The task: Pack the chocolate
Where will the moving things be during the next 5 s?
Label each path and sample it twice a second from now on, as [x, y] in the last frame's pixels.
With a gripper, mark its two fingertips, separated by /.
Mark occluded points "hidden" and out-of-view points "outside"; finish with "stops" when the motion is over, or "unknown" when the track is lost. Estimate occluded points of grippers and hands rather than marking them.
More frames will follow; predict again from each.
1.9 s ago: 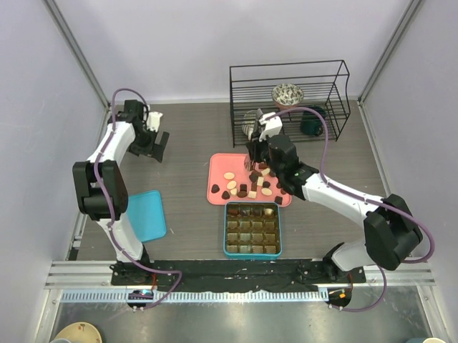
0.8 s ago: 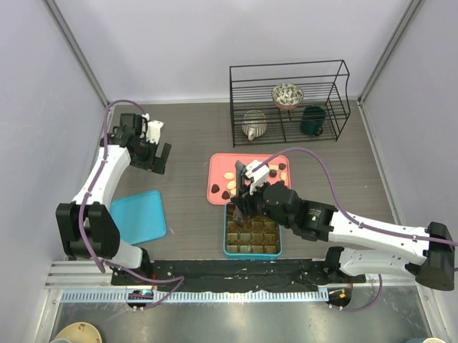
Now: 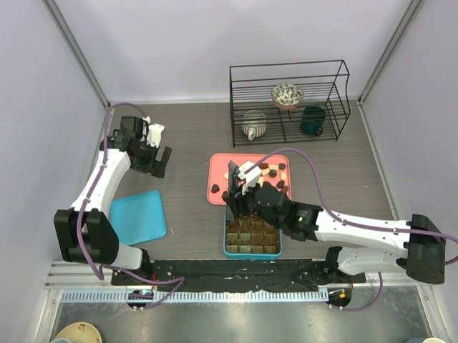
metal tongs: [233, 191] [233, 177] [226, 173] [218, 169] [211, 164] [205, 158] [207, 160] [214, 166] [228, 162] [242, 138] [241, 137]
robot's left gripper: [140, 168]/[163, 175] [139, 169]/[162, 177] [138, 168]/[162, 176] [170, 139]/[192, 150] [184, 135]/[206, 147] [185, 136]/[207, 149] [185, 137]/[206, 153] [182, 136]/[203, 153] [141, 128]/[166, 131] [196, 164]/[205, 181] [197, 163]/[204, 182]
robot's right gripper: [224, 197]/[233, 190] [228, 188]/[236, 182] [240, 153]/[244, 152] [220, 162]/[222, 160] [205, 169]/[207, 167] [200, 165]/[202, 163] [193, 164]/[198, 160] [194, 163]/[196, 161] [211, 154]/[213, 153] [222, 116]/[224, 115] [224, 119]/[225, 119]

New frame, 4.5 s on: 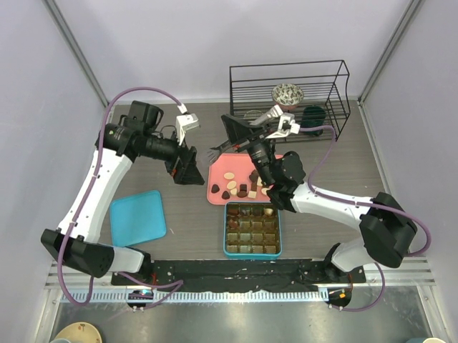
metal tongs: [243, 136] [241, 137] [239, 139] [237, 140] [235, 141] [235, 141] [236, 140] [234, 141] stops
robot's left gripper: [196, 164]/[205, 181] [197, 163]/[204, 182] [207, 161]/[207, 163] [206, 163]/[206, 164] [205, 164]/[206, 164] stops
robot's right gripper: [224, 115]/[226, 114] [224, 119]/[225, 119] [218, 120]/[218, 120] [216, 121]/[216, 121] [221, 137]/[223, 131] [232, 144]/[228, 130] [231, 148]/[230, 133] [223, 150]/[226, 138] [223, 146]/[226, 135] [226, 148]/[228, 138] [234, 149]/[236, 138]

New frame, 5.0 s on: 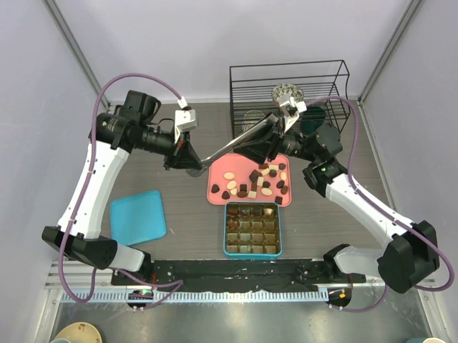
metal tongs: [233, 144] [234, 143] [235, 143] [235, 144] [238, 142] [250, 136] [266, 140] [270, 139] [272, 145] [269, 142] [266, 140]
robot's left gripper: [203, 166]/[203, 167] [203, 167]/[203, 168] [204, 170]/[204, 170] [205, 170]/[205, 170] [203, 157]/[205, 179] [165, 151]/[181, 165] [162, 165]/[180, 176] [163, 168]/[180, 179] stops
robot's right gripper: [234, 149]/[236, 138] [237, 144]/[237, 135] [237, 140]/[236, 133] [238, 137]/[237, 134] [239, 137]/[239, 133] [248, 130]/[251, 127] [262, 138]/[267, 136] [268, 136]/[273, 134] [267, 136]/[276, 133] [265, 133]/[273, 131] [262, 131]/[272, 128]

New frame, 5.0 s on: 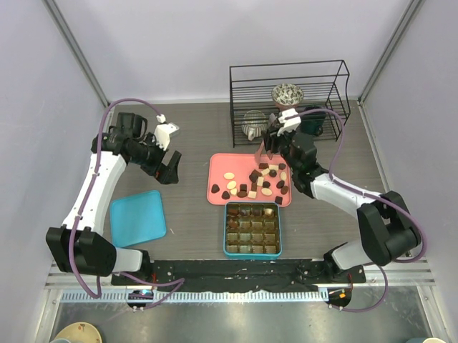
metal tongs: [266, 140] [266, 146] [261, 151] [255, 156] [248, 175] [244, 198] [247, 199] [245, 193] [239, 167] [232, 150] [229, 151]
brown chocolate: [263, 166] [264, 166] [256, 169] [248, 173] [241, 193] [240, 219] [244, 223] stops
robot's left gripper: [161, 167]/[178, 180] [160, 167]/[177, 181] [160, 166]/[177, 181] [159, 166]/[177, 180] [158, 171]/[176, 185] [155, 178]/[174, 192] [155, 179]/[174, 192] [155, 179]/[174, 192] [155, 177]/[174, 190] [156, 175]/[175, 187] [154, 174]/[174, 187]
robot's right gripper: [262, 131]/[272, 128] [263, 137]/[273, 134] [264, 138]/[271, 136] [249, 139]/[257, 136] [241, 175]/[247, 170] [240, 195]/[246, 189] [241, 195]/[250, 188] [242, 190]/[247, 185] [230, 158]/[236, 154] [225, 142]/[231, 139] [222, 140]/[232, 135]

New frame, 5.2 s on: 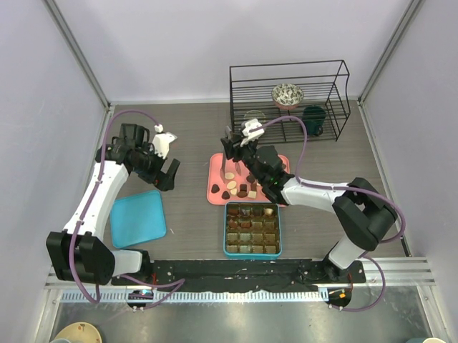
metal tongs: [230, 153] [231, 153] [231, 155] [235, 154] [249, 156] [262, 167] [260, 176] [257, 186] [256, 190] [256, 180] [249, 172]
oval white chocolate: [229, 176] [231, 175] [232, 176] [236, 176] [249, 178] [260, 191] [259, 203] [259, 215] [258, 224] stops
robot's right gripper: [223, 138]/[233, 134] [224, 140]/[231, 136] [225, 142]/[231, 139] [226, 142]/[232, 139] [240, 133]/[247, 130] [268, 162]/[274, 157] [264, 180]/[269, 176] [255, 182]/[259, 178] [253, 181]/[259, 175] [256, 171]/[261, 167] [245, 155]/[250, 152]

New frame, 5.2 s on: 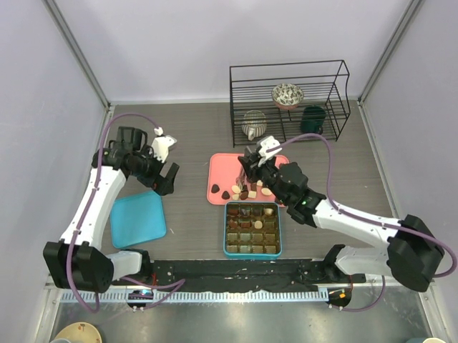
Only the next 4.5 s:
metal tongs: [245, 169] [239, 164] [237, 164] [237, 165] [238, 166] [240, 166] [243, 158] [262, 164] [275, 184] [275, 192]
oval white chocolate: [236, 189] [236, 189] [236, 189] [236, 189] [236, 189] [237, 188] [242, 182] [258, 188] [270, 213] [270, 223]
robot's right gripper: [240, 157]/[245, 153] [232, 150]/[240, 145] [230, 152]/[238, 146] [226, 148]/[233, 143] [231, 156]/[239, 151] [233, 156]/[238, 152] [230, 143]/[236, 139] [261, 148]/[267, 144] [273, 176]/[279, 172] [269, 181]/[276, 176]

